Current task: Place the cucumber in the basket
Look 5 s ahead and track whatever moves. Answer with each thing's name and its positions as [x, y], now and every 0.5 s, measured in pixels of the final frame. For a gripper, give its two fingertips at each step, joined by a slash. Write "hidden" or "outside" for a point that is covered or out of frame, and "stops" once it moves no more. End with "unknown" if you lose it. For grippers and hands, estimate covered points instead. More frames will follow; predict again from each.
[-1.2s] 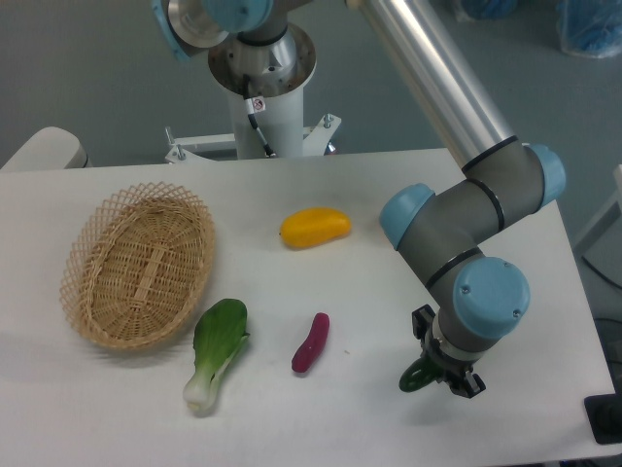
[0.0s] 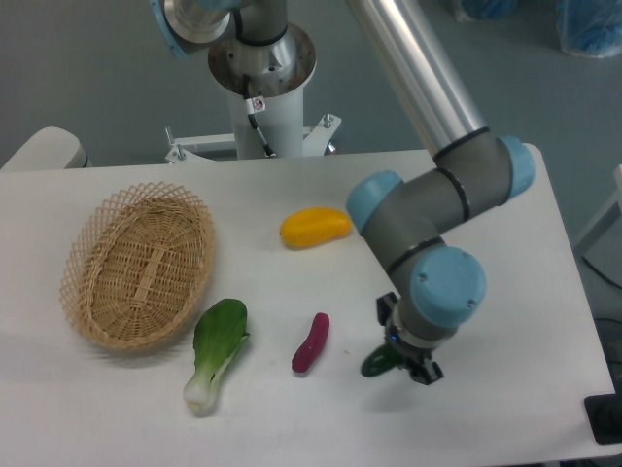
dark green cucumber: [411, 350] [348, 313] [276, 284] [203, 254] [159, 251] [140, 266] [137, 267] [134, 268] stops
gripper: [408, 361]/[403, 353] [342, 327]/[339, 320] [253, 262]/[249, 255] [178, 245]/[174, 238] [151, 266]/[144, 257] [146, 290]/[116, 262] [161, 298]/[124, 264] [207, 325]/[166, 291] [262, 349]/[224, 309] [351, 352]/[318, 307] [405, 359]/[374, 312]

